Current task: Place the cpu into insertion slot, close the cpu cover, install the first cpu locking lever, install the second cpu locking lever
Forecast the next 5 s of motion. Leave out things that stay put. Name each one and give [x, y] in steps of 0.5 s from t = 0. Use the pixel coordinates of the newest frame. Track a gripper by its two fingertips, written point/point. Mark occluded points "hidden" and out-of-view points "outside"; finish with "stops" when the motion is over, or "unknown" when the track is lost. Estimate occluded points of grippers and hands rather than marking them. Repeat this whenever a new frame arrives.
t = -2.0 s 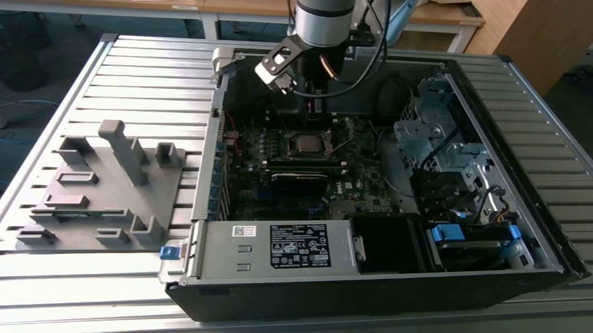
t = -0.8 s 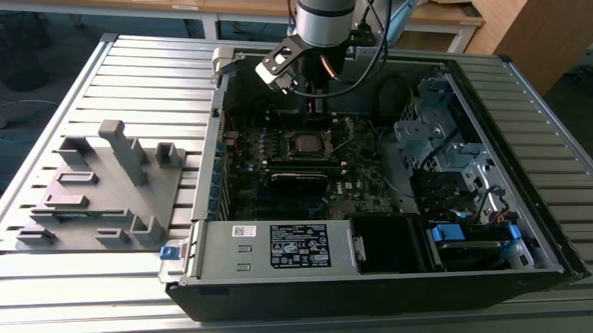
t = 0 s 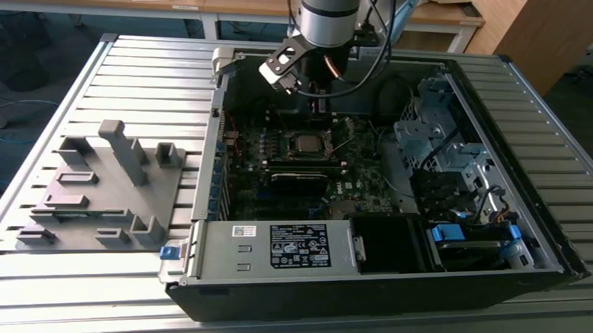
gripper: [315, 126]/[315, 126] [325, 125]/[325, 125] [326, 120]/[326, 120] [326, 120]/[326, 120] [326, 120]/[326, 120] stops

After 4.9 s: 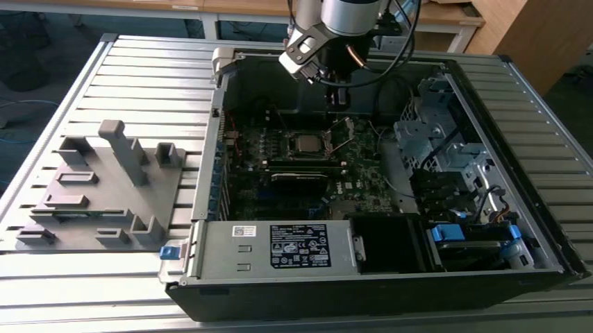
gripper: [331, 120]/[331, 120] [333, 120]/[333, 120] [336, 120]/[336, 120] [337, 120]/[337, 120] [340, 120]/[340, 120] [345, 120]/[345, 120] [347, 120]/[347, 120] [349, 120]/[349, 120] [355, 120]/[355, 120] stops

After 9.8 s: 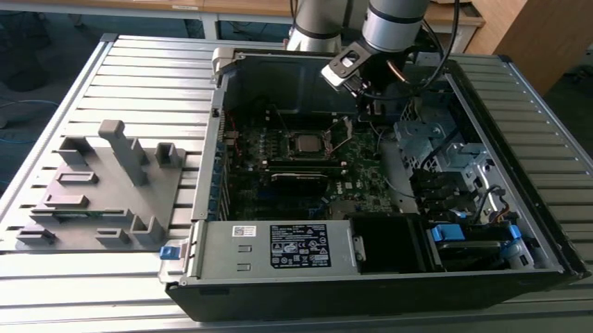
gripper: [360, 127]/[360, 127] [357, 127]/[357, 127] [356, 127]/[356, 127] [355, 127]/[355, 127] [354, 127]/[354, 127] [353, 127]/[353, 127] [353, 127]/[353, 127] [351, 127]/[351, 127] [348, 127]/[348, 127] [344, 127]/[344, 127] [340, 127]/[340, 127]

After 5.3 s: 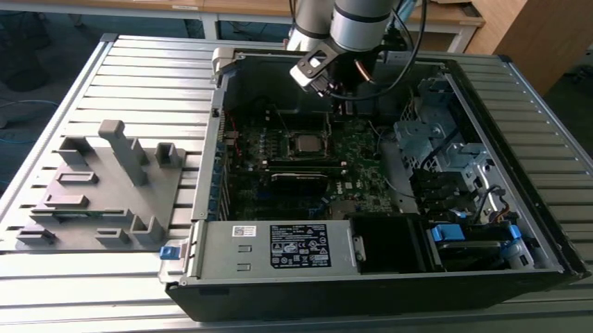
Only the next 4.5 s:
metal CPU socket cover: [327, 130] [314, 138] [309, 143] stops
gripper: [337, 128]/[337, 127] [332, 128]/[332, 128] [328, 128]/[328, 128] stops

